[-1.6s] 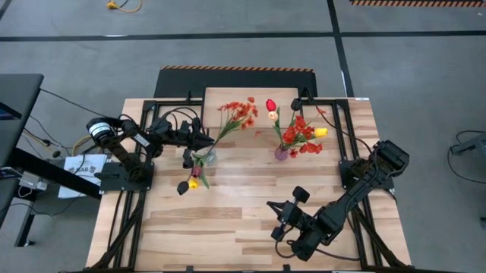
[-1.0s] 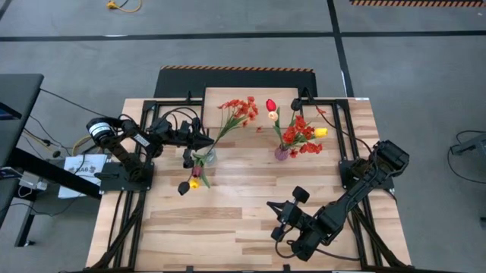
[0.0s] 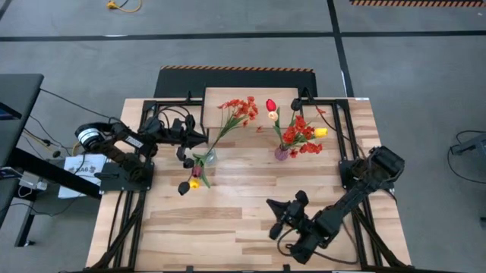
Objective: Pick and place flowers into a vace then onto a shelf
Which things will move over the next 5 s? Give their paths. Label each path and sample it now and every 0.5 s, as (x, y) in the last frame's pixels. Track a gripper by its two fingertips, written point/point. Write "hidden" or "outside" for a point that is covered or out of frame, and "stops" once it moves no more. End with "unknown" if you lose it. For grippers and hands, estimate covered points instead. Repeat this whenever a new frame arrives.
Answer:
robot's left gripper: (208, 138)/(208, 139) (208, 138)/(208, 139) (208, 139)/(208, 140) (208, 140)/(208, 140) (208, 141)/(207, 141) (208, 141)/(208, 141) (207, 140)/(207, 141) (194, 129)/(194, 130) (193, 128)/(193, 129) (190, 127)/(190, 128) (188, 115)/(188, 116)
robot's right gripper: (268, 201)/(268, 201) (260, 184)/(260, 184) (255, 170)/(255, 170) (235, 164)/(235, 164) (225, 157)/(228, 155) (223, 153)/(226, 151) (225, 160)/(228, 157) (226, 160)/(229, 158) (227, 159)/(230, 157) (229, 164)/(232, 162) (230, 172)/(234, 169)

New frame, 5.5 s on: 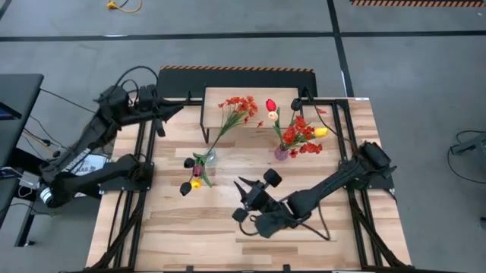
robot's left gripper: (183, 104)/(183, 106) (193, 108)/(194, 112) (206, 111)/(207, 115) (221, 119)/(222, 123) (219, 119)/(221, 126) (224, 120)/(227, 130) (226, 117)/(230, 127) stops
robot's right gripper: (235, 180)/(238, 176) (271, 217)/(273, 211) (297, 213)/(299, 207) stops

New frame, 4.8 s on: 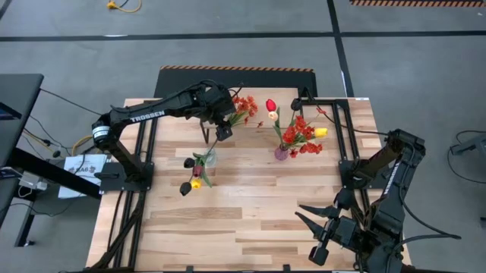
orange flower bunch: (235, 117) (235, 116) (234, 115) (234, 114) (235, 114) (236, 115) (235, 114) (233, 113) (228, 110) (213, 107) (196, 104)
black, purple and yellow tulip bunch: (196, 172) (196, 172) (197, 171) (199, 167) (204, 159) (207, 159) stops
clear glass vase: (210, 157) (210, 157) (210, 157) (208, 154) (205, 147) stops
robot's left gripper: (227, 114)/(231, 124) (226, 117)/(229, 127) (226, 115)/(229, 125) (227, 119)/(228, 120) (226, 118)/(226, 118) (226, 121)/(227, 121) (224, 118)/(224, 118) (224, 118)/(224, 118) (221, 118)/(221, 118) (214, 114)/(214, 114) (209, 108)/(209, 109)
robot's right gripper: (297, 211)/(300, 206) (297, 211)/(300, 206) (297, 211)/(300, 206) (297, 211)/(300, 206) (297, 210)/(299, 205) (296, 209)/(298, 204) (296, 209)/(298, 204) (296, 209)/(298, 204) (296, 209)/(298, 204) (291, 205)/(293, 200) (289, 205)/(291, 199)

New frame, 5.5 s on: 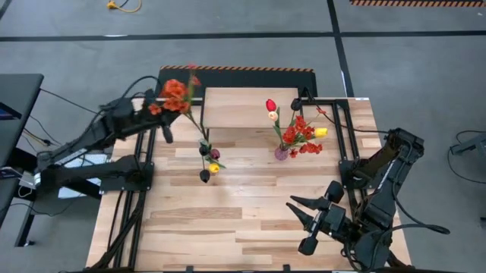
orange flower bunch: (179, 101) (174, 107) (175, 109) (178, 110) (182, 112) (185, 114) (190, 112) stops
robot's left gripper: (186, 108)/(186, 108) (180, 115)/(180, 116) (182, 118)/(183, 118) (186, 120)/(186, 120) (190, 121)/(190, 122) (190, 122)/(191, 123) (188, 121)/(192, 127) (188, 125)/(192, 131) (178, 123)/(182, 130) (159, 129)/(160, 137) (168, 136)/(169, 144)

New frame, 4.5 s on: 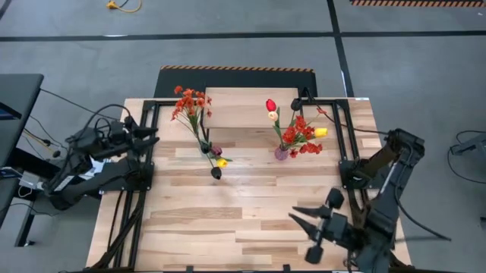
robot's left gripper: (159, 129)/(160, 137) (168, 136)/(169, 144) stops
robot's right gripper: (289, 210)/(291, 205) (282, 207)/(284, 204) (275, 203)/(277, 200) (293, 232)/(290, 228) (299, 184)/(299, 180) (293, 167)/(297, 162) (284, 159)/(295, 151) (281, 156)/(292, 148) (281, 148)/(292, 142) stops

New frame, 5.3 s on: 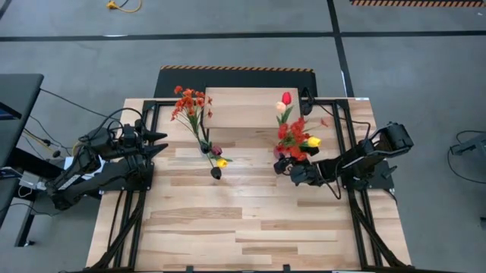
purple glass vase: (280, 151) (279, 150) (279, 150) (279, 150) (277, 152) (274, 155) (276, 144) (280, 129) (282, 112) (280, 106) (280, 105)
bouquet of red blossoms and mixed tulips: (295, 129) (293, 129) (287, 129) (282, 128) (279, 128) (278, 129) (284, 115) (292, 98) (293, 77) (291, 70) (289, 69)
robot's right gripper: (278, 146)/(289, 139) (277, 145)/(287, 138) (278, 144)/(285, 140) (277, 145)/(282, 142) (276, 146)/(281, 142) (269, 151)/(273, 147) (271, 147)/(275, 142) (276, 124)/(280, 119) (281, 103)/(285, 100) (276, 98)/(280, 95) (276, 98)/(280, 94)

